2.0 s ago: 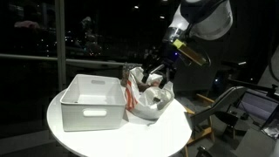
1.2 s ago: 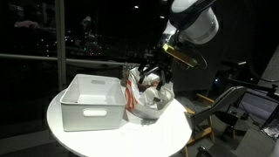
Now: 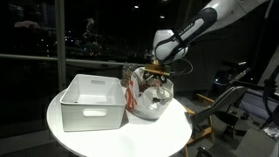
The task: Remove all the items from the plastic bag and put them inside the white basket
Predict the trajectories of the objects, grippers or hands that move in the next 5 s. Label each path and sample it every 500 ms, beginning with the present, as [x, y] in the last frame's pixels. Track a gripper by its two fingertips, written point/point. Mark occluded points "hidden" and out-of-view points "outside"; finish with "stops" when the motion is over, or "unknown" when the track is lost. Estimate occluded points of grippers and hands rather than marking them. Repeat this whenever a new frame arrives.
brown plush animal: [146, 88] [146, 88] [148, 91] [149, 92] [151, 91] [154, 90] [163, 85] [159, 68] [148, 49] [139, 17] [128, 3]
purple patterned cloth: hidden hidden hidden hidden hidden hidden [156, 97] [153, 88] [145, 77] [134, 56] [115, 46]
gripper: [160, 87]/[147, 85] [155, 90]/[143, 88] [148, 91]/[138, 86] [155, 94]/[146, 90] [156, 99]/[149, 97] [154, 98]/[152, 97] [165, 89]/[163, 89] [163, 72]/[161, 72] [148, 55]/[146, 54] [137, 23]/[134, 21] outside

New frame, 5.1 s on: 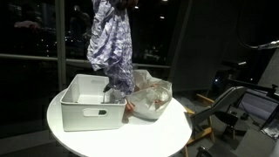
brown plush animal: [127, 1] [115, 34] [103, 66] [98, 83] [98, 88] [97, 93] stops
purple patterned cloth: [112, 45] [108, 67] [103, 90] [101, 99] [101, 100] [101, 101] [101, 102] [101, 102] [101, 102] [99, 102] [98, 103]
gripper: outside [95, 35]/[92, 33] [96, 73]/[93, 72] [101, 94]/[99, 93] [104, 88]/[95, 84] [131, 78]/[116, 72] [151, 87]/[137, 86] [155, 90]/[143, 89] [159, 80]/[146, 80] [158, 76]/[146, 76] [155, 82]/[142, 82]

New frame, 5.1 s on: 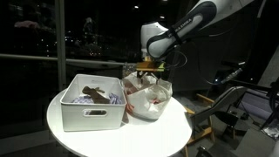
green and orange plush toy: hidden hidden hidden hidden hidden hidden hidden hidden [145, 99] [148, 94] [151, 81]
pink cloth: hidden hidden hidden hidden hidden [135, 102] [135, 102] hidden hidden hidden [147, 100]
gripper: [156, 83]/[143, 83] [156, 91]/[142, 92] [156, 100]/[143, 103] [157, 103]/[143, 104] [157, 110]/[144, 110] [155, 115]/[142, 114] [152, 115]/[144, 114] [147, 107]/[147, 107] [146, 93]/[145, 93] [149, 85]/[149, 85] [156, 70]/[155, 70]

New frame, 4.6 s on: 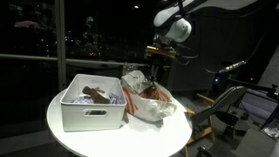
green and orange plush toy: [149, 93] [151, 79] [131, 69] [120, 78] [114, 93] [110, 103] stops
gripper: [152, 84]/[152, 84] [154, 65]/[153, 65] [133, 49]/[133, 49] [108, 59]/[107, 58] [102, 76]/[97, 74] [124, 70]/[110, 66] [153, 81]/[138, 79] [165, 93]/[151, 92] [168, 105]/[153, 105] [162, 107]/[150, 105] [157, 104]/[149, 98]

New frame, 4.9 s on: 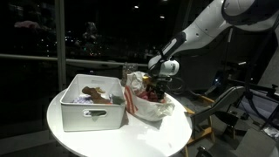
white and red plastic bag: [147, 98] [148, 98] [148, 98] [148, 95] [147, 94] [146, 93] [146, 92] stops
black bowl: hidden hidden hidden hidden hidden [151, 92] [142, 86] [130, 76] [117, 67] [111, 75] [107, 85]
gripper: [158, 104]/[149, 98] [155, 106]/[149, 100] [151, 102]/[149, 100] [150, 95]/[150, 95] [151, 90]/[150, 90] [144, 88]/[143, 88] [142, 79]/[142, 79] [132, 62]/[131, 62] [106, 54]/[105, 53] [89, 64]/[88, 64] [88, 75]/[86, 74]

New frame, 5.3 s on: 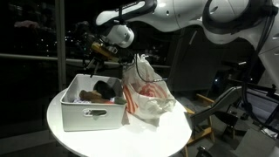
gripper: [91, 77]/[85, 74] [110, 70]/[96, 63] [139, 77]/[124, 71] [149, 87]/[135, 81] [154, 88]/[143, 83] [151, 94]/[142, 88] [153, 99]/[146, 93] [149, 99]/[143, 92] [146, 99]/[143, 95] [146, 97]/[145, 97] [154, 90]/[154, 90]

